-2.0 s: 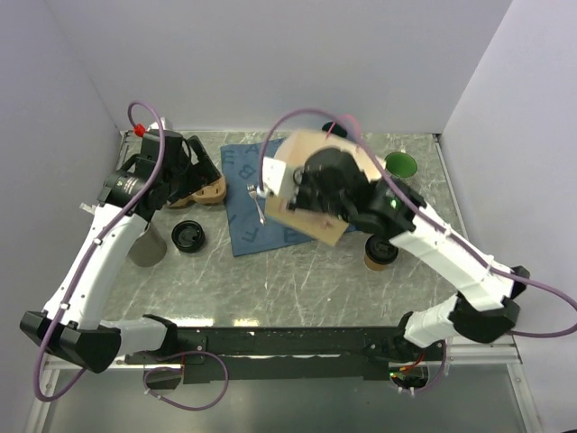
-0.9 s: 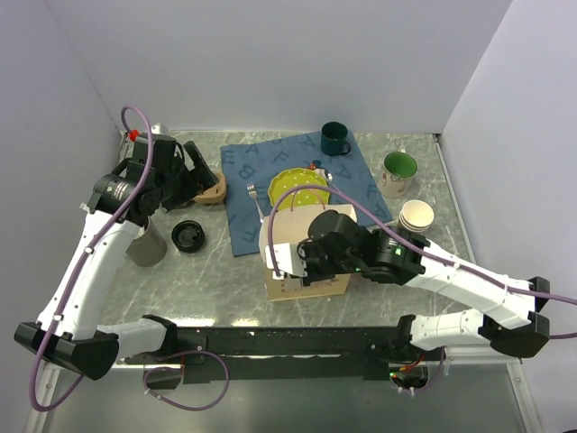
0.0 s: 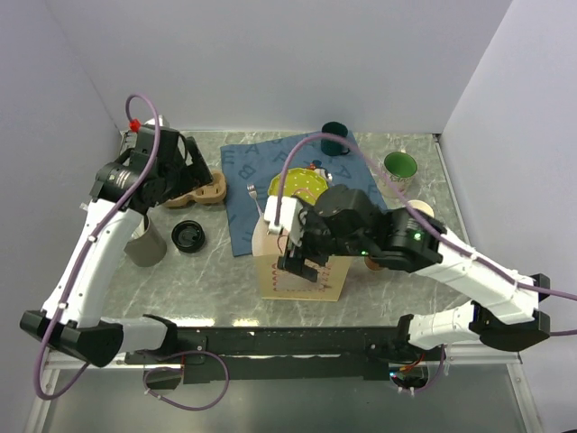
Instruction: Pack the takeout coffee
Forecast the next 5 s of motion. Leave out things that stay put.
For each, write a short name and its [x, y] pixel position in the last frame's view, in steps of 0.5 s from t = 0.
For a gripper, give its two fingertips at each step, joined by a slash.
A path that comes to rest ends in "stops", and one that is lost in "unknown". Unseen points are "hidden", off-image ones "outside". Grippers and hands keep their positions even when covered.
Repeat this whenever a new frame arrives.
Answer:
brown pulp cup carrier: [192, 188] [192, 188] [192, 188] [192, 188] [192, 188] [192, 188] [192, 188] [192, 188] [192, 186] [193, 182] [202, 174]
robot's left gripper: [175, 192]/[208, 177] [177, 179]/[209, 169] [182, 178]/[206, 172] [177, 183]/[200, 177] [179, 188]/[199, 183] [184, 189]/[197, 186] [183, 189]/[197, 186] [182, 187]/[197, 184] [183, 185]/[195, 182] [183, 181]/[193, 179] [196, 162]/[207, 159]
robot's right gripper: [283, 266]/[290, 229] [284, 244]/[310, 214] [313, 240]/[341, 212] [299, 237]/[328, 209] [306, 231]/[336, 204] [301, 230]/[331, 204] [299, 231]/[330, 206] [300, 234]/[330, 210] [299, 236]/[329, 211] [300, 235]/[330, 211] [305, 222]/[337, 200]

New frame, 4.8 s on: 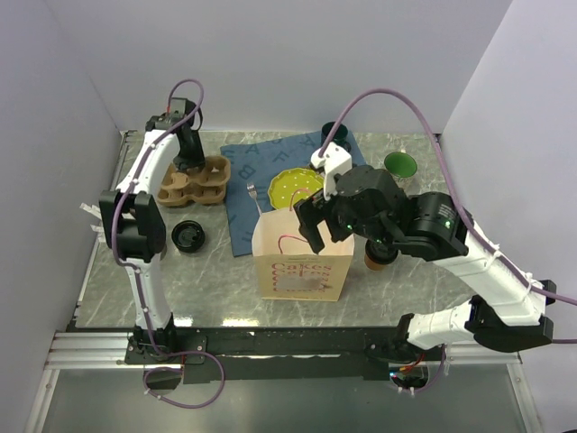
brown pulp cup carrier: [196, 173] [216, 175] [237, 177] [260, 179] [281, 190] [291, 208] [298, 222] [305, 237] hidden hidden hidden
robot's left gripper: [189, 173]/[200, 170] [220, 145]/[231, 141] [227, 165]/[237, 158] [246, 186]/[252, 177] [265, 202]/[270, 194] [276, 212]/[283, 203] [281, 220]/[291, 213] [291, 224]/[296, 222] [292, 227]/[301, 223] [261, 212]/[283, 206] [264, 225]/[265, 225]
robot's right gripper: [302, 228]/[333, 205] [328, 216]/[364, 200] [338, 226]/[370, 207] [319, 211]/[339, 192] [314, 213]/[328, 198] [322, 198]/[322, 198] [323, 210]/[323, 210] [325, 207]/[325, 207] [328, 207]/[335, 202] [337, 226]/[356, 220] [342, 230]/[362, 227]

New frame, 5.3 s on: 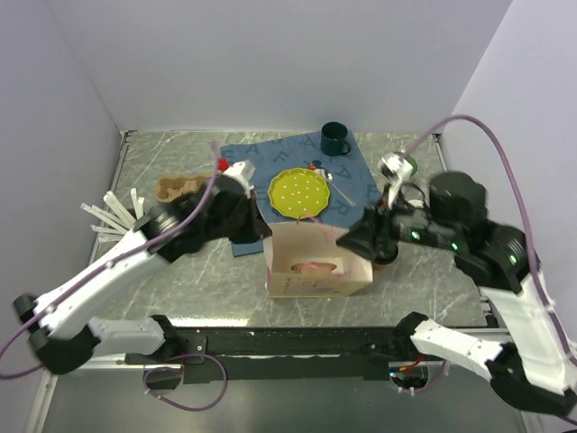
paper bag with pink handles: [316, 261] [316, 284] [317, 290] [318, 284] [318, 281] [318, 279] [317, 279] [312, 277] [312, 272] [315, 266] [314, 265]
brown pulp cup carrier: [314, 273] [318, 289] [322, 294] [321, 292] [319, 291] [317, 290] [314, 290] [308, 283] [303, 265] [306, 245] [310, 242]
robot's left gripper: [270, 231]/[270, 231] [278, 248]/[278, 248] [282, 245]/[282, 245] [276, 245]/[276, 245] [275, 244]/[275, 244] [275, 244]/[275, 244] [273, 244]/[273, 244] [266, 245]/[270, 245] [255, 233]/[275, 232] [257, 211]/[278, 208] [270, 204]/[294, 204]
robot's right gripper: [337, 240]/[350, 227] [334, 276]/[343, 261] [338, 287]/[342, 275] [329, 302]/[331, 291] [329, 297]/[335, 282] [320, 299]/[327, 276] [315, 301]/[318, 289] [311, 283]/[311, 283] [309, 269]/[309, 269] [323, 256]/[323, 256] [333, 259]/[333, 259]

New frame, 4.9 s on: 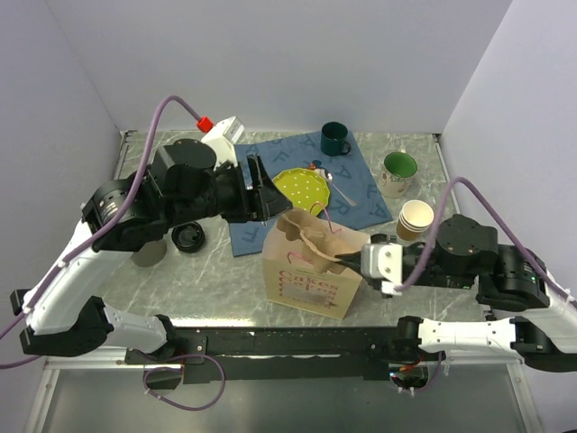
brown pulp cup carrier: [310, 242] [309, 243] [306, 241] [303, 240] [299, 238] [296, 236] [297, 236] [297, 236] [297, 235] [299, 219] [299, 209]
robot's left gripper: [267, 205]/[291, 204] [293, 216]/[317, 219] [291, 226]/[311, 232] [291, 226]/[312, 235] [292, 215]/[312, 226] [291, 217]/[309, 227] [294, 220]/[306, 227] [293, 223]/[309, 233] [294, 220]/[307, 227] [295, 210]/[308, 215] [282, 192]/[296, 194]
robot's right gripper: [332, 257]/[332, 257] [332, 258]/[332, 258] [326, 257]/[326, 257] [324, 258]/[324, 258] [320, 257]/[320, 257] [321, 257]/[321, 257] [322, 258]/[322, 258] [323, 258]/[323, 258] [327, 266]/[322, 249] [336, 280]/[337, 245] [311, 278]/[317, 251]

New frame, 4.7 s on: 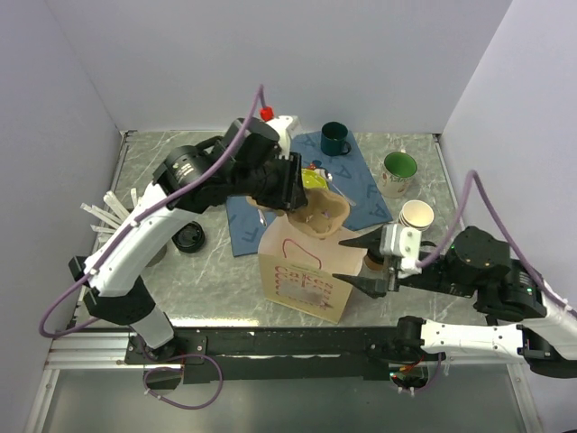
brown pulp cup carrier: [302, 209] [296, 209] [304, 219] [303, 222] [302, 226] [302, 228] [300, 231] [306, 240] [311, 247] stops
robot's left gripper: [291, 199]/[306, 202] [285, 202]/[299, 202] [295, 215]/[307, 213] [294, 221]/[305, 217] [296, 225]/[306, 220] [298, 224]/[307, 219] [292, 230]/[302, 226] [297, 236]/[307, 235] [303, 241]/[315, 242] stops
robot's right gripper: [328, 273]/[334, 243] [300, 272]/[306, 247] [298, 260]/[298, 260] [297, 262]/[297, 262] [297, 262]/[297, 262] [297, 263]/[297, 263] [296, 266]/[296, 266] [298, 277]/[298, 277] [302, 287]/[305, 272] [336, 262]/[345, 244] [351, 241]/[367, 236]

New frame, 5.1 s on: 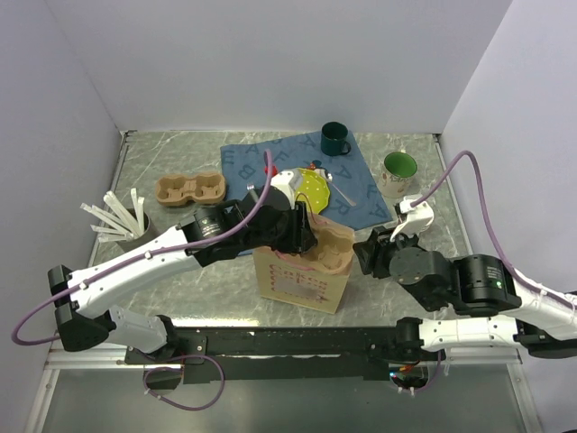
robot's left gripper: [302, 239]/[315, 241] [300, 237]/[314, 239] [298, 238]/[313, 241] [294, 236]/[309, 240] [293, 237]/[308, 239] [294, 239]/[308, 242] [292, 243]/[306, 245] [288, 245]/[302, 247] stops
robot's right gripper: [353, 244]/[367, 241] [376, 229]/[389, 230] [359, 233]/[372, 233] [360, 235]/[373, 234] [350, 239]/[361, 239] [345, 242]/[354, 242] [346, 239]/[354, 239] [346, 237]/[354, 237] [345, 238]/[353, 238] stops

